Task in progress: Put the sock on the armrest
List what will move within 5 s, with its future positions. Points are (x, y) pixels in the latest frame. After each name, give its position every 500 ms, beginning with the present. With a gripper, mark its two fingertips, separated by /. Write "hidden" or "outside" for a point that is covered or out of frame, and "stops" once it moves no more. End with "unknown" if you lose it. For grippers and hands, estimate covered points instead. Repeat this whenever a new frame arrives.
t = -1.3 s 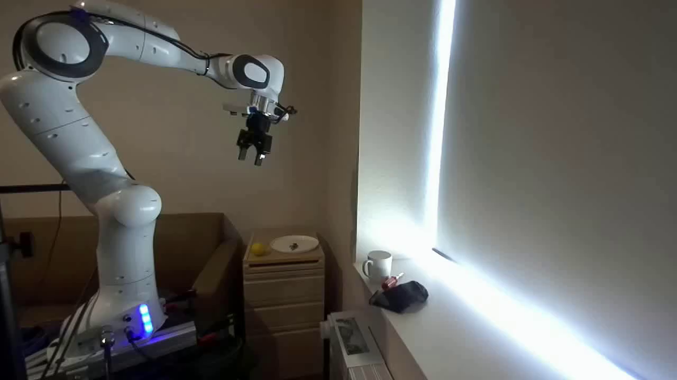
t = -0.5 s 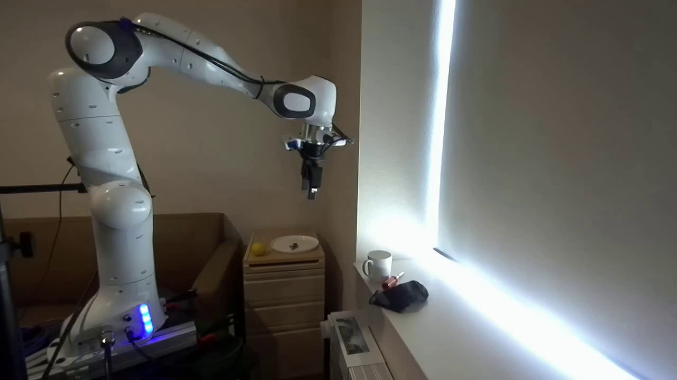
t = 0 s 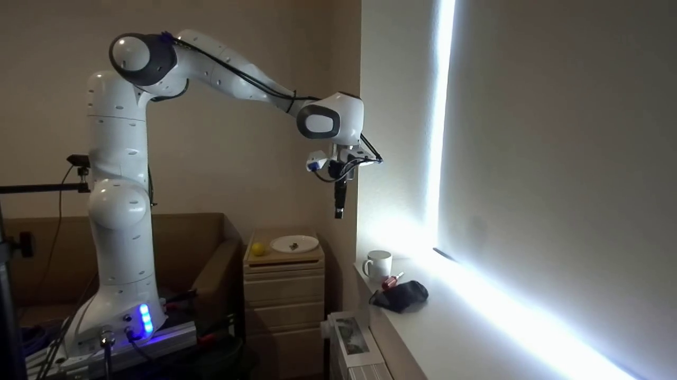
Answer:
dark sock: (400, 297) (400, 297) (400, 297) (400, 297) (401, 298) (402, 299) (400, 297) (380, 268) (361, 222) (330, 197) (336, 212)
gripper: (339, 218)/(338, 207) (380, 244)/(377, 233) (384, 275)/(384, 263) (391, 276)/(390, 264) (399, 295)/(400, 281) (411, 307)/(414, 297) (408, 307)/(410, 304) (386, 267)/(387, 266) (368, 215)/(368, 215) (340, 192)/(340, 191) (342, 203)/(341, 203)

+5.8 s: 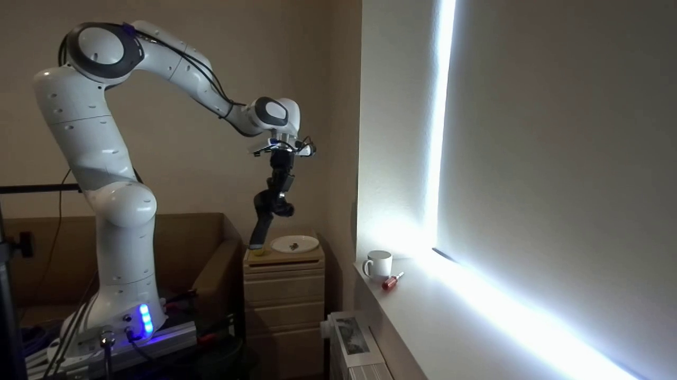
dark sock: (269, 215) (266, 215) (238, 214) (209, 212) (184, 212) (183, 220) (184, 221) (192, 226) (202, 235) (204, 245) (207, 257)
gripper: (280, 205)/(278, 205) (276, 206)/(274, 206) (237, 202)/(235, 202) (205, 193)/(202, 194) (193, 203)/(191, 203) (197, 212)/(195, 212) (193, 209)/(191, 209) (205, 214)/(203, 213) (211, 225)/(210, 225) (213, 234)/(212, 234) (216, 247)/(215, 247)

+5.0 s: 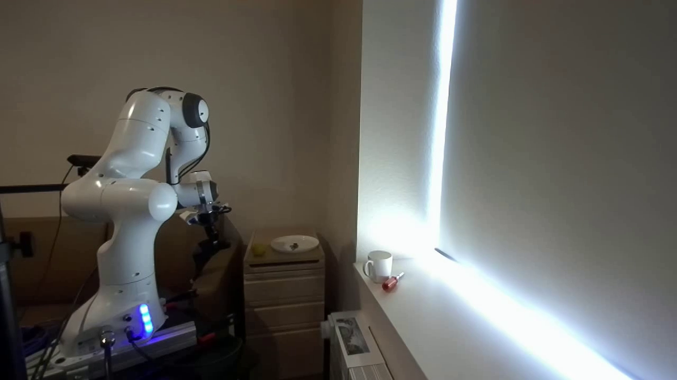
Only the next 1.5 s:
dark sock: (207, 257) (209, 259) (209, 269) (212, 272)
gripper: (216, 247)/(215, 247) (218, 251)/(218, 250) (217, 264)/(217, 264) (227, 268)/(227, 268)

